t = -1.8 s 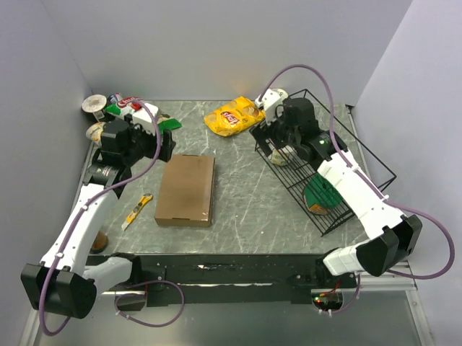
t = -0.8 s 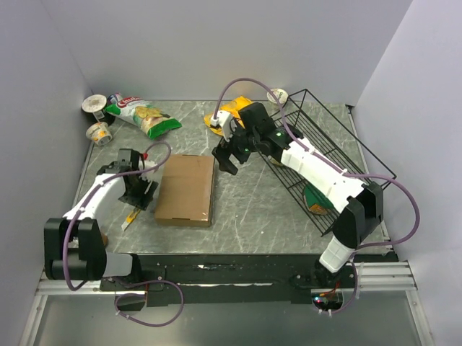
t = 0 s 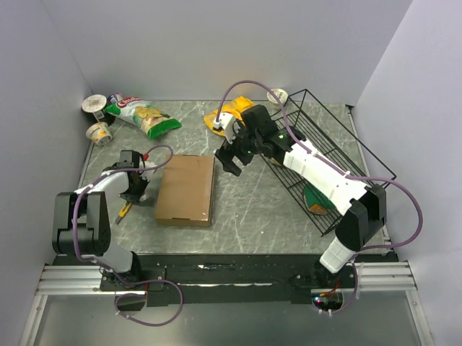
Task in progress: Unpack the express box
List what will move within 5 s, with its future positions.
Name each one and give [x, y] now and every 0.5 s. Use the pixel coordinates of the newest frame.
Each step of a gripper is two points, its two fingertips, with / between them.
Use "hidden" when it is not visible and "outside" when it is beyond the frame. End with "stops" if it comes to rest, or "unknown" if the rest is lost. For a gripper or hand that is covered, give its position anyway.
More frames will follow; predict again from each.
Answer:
yellow utility knife: [129, 205] [146, 181] [173, 149] [191, 127] [194, 123] [193, 125] [203, 132] [207, 137] [209, 141] [208, 142] [205, 141]
robot's left gripper: [133, 202]/[133, 202] [146, 179]/[146, 179] [177, 145]/[177, 145] [191, 122]/[192, 122] [194, 119]/[194, 119] [194, 122]/[194, 122] [202, 129]/[202, 129] [206, 134]/[206, 134] [208, 138]/[208, 138] [208, 139]/[208, 139] [199, 142]/[199, 142]
robot's right gripper: [224, 169]/[236, 149] [230, 152]/[245, 136] [216, 129]/[224, 121] [205, 133]/[206, 122] [197, 133]/[199, 123] [199, 109]/[211, 102] [195, 114]/[203, 104] [204, 117]/[207, 107] [205, 118]/[205, 118] [206, 119]/[206, 119] [214, 108]/[218, 101]

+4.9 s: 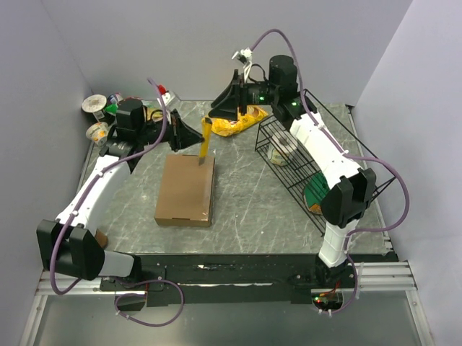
yellow utility knife: [205, 141] hidden hidden [193, 193] [193, 193] [193, 193] [192, 192] [196, 172] [203, 161] [209, 154] [213, 153]
robot's left gripper: [204, 138]/[204, 138] [193, 176]/[193, 176] [192, 178]/[197, 192] [175, 154]/[189, 173] [167, 162]/[186, 173] [159, 166]/[178, 170] [162, 167]/[180, 171] [172, 154]/[183, 167] [197, 153]/[200, 172] [201, 159]/[202, 164] [204, 158]/[204, 158]
robot's right gripper: [208, 114]/[211, 105] [224, 118]/[231, 112] [230, 145]/[237, 140] [213, 177]/[216, 168] [212, 194]/[214, 187] [211, 199]/[212, 193] [209, 200]/[209, 199] [215, 180]/[215, 179] [226, 157]/[226, 156] [228, 157]/[227, 156] [235, 148]/[238, 135]

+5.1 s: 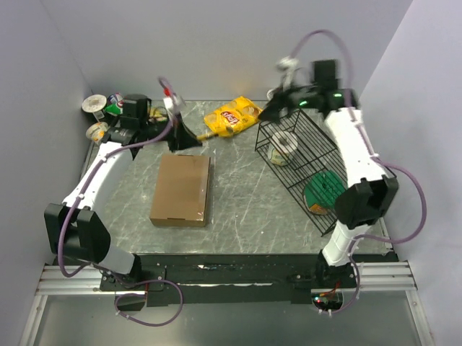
yellow utility knife: [211, 135] [225, 114] [233, 99] [235, 92] [234, 90] [235, 89] [248, 95] [255, 115] [251, 127] [252, 137] [253, 148]
robot's left gripper: [203, 143]/[203, 143] [221, 114]/[221, 114] [226, 110]/[226, 110] [226, 104]/[226, 104] [226, 103]/[226, 103] [228, 104]/[228, 104] [197, 97]/[204, 101] [155, 162]/[156, 162] [160, 204]/[160, 204] [181, 178]/[182, 182] [157, 213]/[157, 213]
robot's right gripper: [256, 118]/[263, 107] [247, 101]/[249, 93] [232, 105]/[233, 94] [228, 108]/[229, 95] [224, 102]/[227, 91] [226, 95]/[226, 93] [239, 79]/[242, 77] [251, 120]/[253, 119] [248, 128]/[250, 127] [248, 130]/[250, 129] [247, 152]/[249, 150]

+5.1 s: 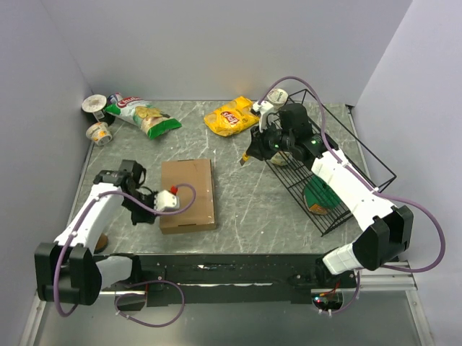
brown cardboard box: [188, 196] [189, 193] [189, 193] [189, 193] [189, 193] [189, 193] [188, 191] [191, 189] [191, 189] [191, 199] [190, 205]
yellow utility knife: [253, 150] [253, 150] [253, 152] [245, 172] [227, 204] [214, 215] [215, 205] [233, 181] [242, 131] [235, 132] [212, 144]
robot's left gripper: [154, 223]/[154, 223] [186, 225]/[185, 228] [188, 145]/[196, 165] [187, 139]/[197, 150] [181, 145]/[192, 153] [181, 152]/[192, 159] [175, 160]/[185, 167] [174, 171]/[184, 179] [171, 145]/[184, 152] [164, 173]/[177, 174] [162, 168]/[178, 171]
robot's right gripper: [247, 152]/[249, 150] [247, 152]/[249, 151] [248, 154]/[250, 152] [249, 165]/[250, 163] [226, 199]/[226, 197] [210, 221]/[210, 219] [210, 210]/[209, 207] [237, 190]/[237, 187] [240, 132]/[243, 130] [227, 129]/[230, 127] [206, 146]/[208, 144]

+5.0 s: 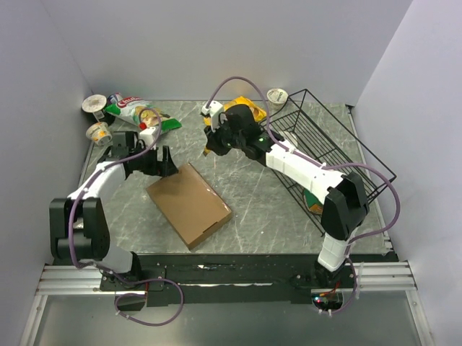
yellow utility knife: [213, 143] [204, 148] [198, 147] [196, 149] [196, 148] [196, 148] [195, 149] [195, 150] [196, 151] [197, 154] [200, 159]
robot's left gripper: [161, 168]/[178, 171] [170, 178]/[182, 178] stops
robot's right gripper: [207, 146]/[209, 144] [198, 153]/[200, 151] [191, 155]/[193, 153] [192, 153]/[194, 151] [191, 151]/[193, 149] [191, 151]/[193, 149] [190, 152]/[192, 150] [190, 153]/[192, 151] [190, 154]/[192, 152] [192, 156]/[194, 154] [197, 164]/[199, 162]

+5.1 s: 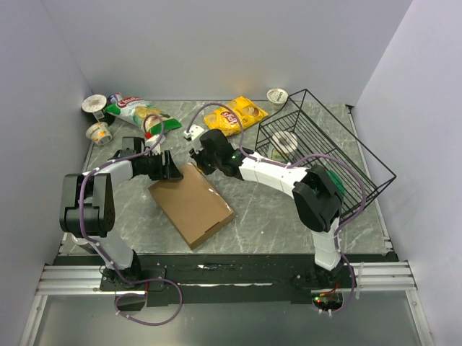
yellow utility knife: [201, 161] [209, 168] [219, 179] [233, 190] [243, 175] [248, 160] [244, 158] [239, 158] [229, 166] [223, 170] [219, 173]
robot's left gripper: [173, 177]/[182, 176] [172, 177]/[181, 176] [172, 177]/[181, 175] [172, 176]/[180, 174] [173, 175]/[179, 173] [171, 171]/[182, 169] [155, 153]/[168, 157] [171, 199]/[173, 201] [175, 208]/[175, 209] [173, 211]/[173, 211] [167, 215]/[167, 215]
robot's right gripper: [199, 167]/[201, 165] [207, 172]/[210, 170] [217, 183]/[219, 181] [230, 192]/[232, 190] [238, 197]/[240, 195] [245, 157]/[248, 155] [242, 161]/[244, 160] [235, 162]/[237, 160] [222, 173]/[224, 171] [220, 175]/[222, 173] [215, 177]/[217, 175]

